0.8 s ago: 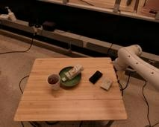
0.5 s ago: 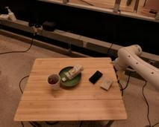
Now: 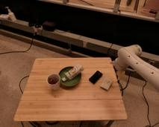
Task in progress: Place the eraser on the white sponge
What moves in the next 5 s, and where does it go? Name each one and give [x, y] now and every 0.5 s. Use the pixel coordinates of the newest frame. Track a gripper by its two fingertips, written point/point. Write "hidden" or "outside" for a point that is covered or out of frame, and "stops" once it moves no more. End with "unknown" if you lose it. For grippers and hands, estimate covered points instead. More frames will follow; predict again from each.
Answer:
robot's right gripper: [119, 79]/[112, 65] [119, 79]/[112, 65] [119, 79]/[112, 65] [119, 79]/[112, 65] [113, 76]/[104, 63] [109, 75]/[99, 63] [106, 73]/[96, 63] [102, 73]/[91, 64] [100, 76]/[89, 66] [99, 78]/[88, 69] [98, 79]/[89, 71]

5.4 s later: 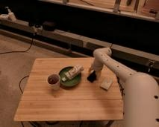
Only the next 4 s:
black rectangular eraser: [93, 76] [94, 75] [94, 74] [96, 75] [100, 78] [103, 80] [105, 81] stops
robot's right gripper: [97, 79]/[89, 72] [96, 78]/[90, 73] [95, 75]/[93, 73] [98, 74]/[96, 72] [102, 79]/[100, 77] [106, 81]/[104, 79] [108, 83]/[105, 80] [112, 86]/[102, 76] [113, 86]/[102, 75]

